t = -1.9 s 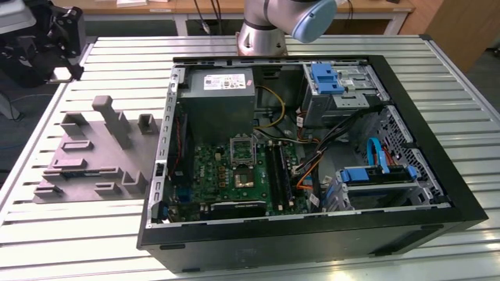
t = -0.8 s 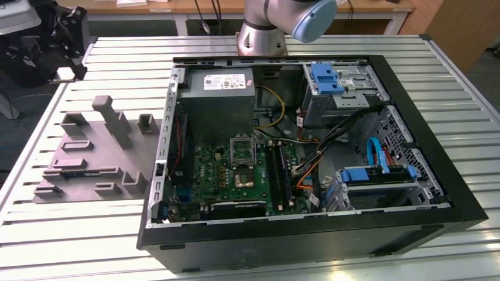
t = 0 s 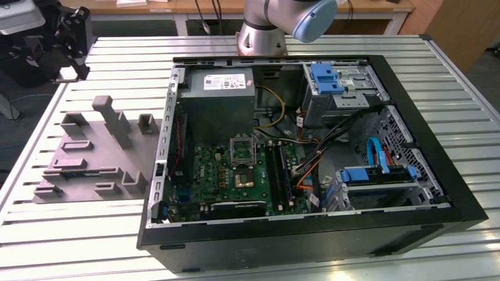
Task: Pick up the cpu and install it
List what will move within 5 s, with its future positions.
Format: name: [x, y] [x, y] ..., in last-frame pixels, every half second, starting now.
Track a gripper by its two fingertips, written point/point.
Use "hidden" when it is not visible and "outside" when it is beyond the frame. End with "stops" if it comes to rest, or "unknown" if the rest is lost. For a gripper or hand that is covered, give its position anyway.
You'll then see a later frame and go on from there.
square silver CPU chip: [68, 74] [69, 74] [71, 74] [72, 74] [73, 74] [74, 74] stops
gripper: [85, 81]/[60, 83] [87, 81]/[62, 83] [88, 81]/[63, 83] [89, 81]/[64, 82] [91, 81]/[66, 82] [92, 81]/[67, 82] [93, 81]/[68, 82] stops

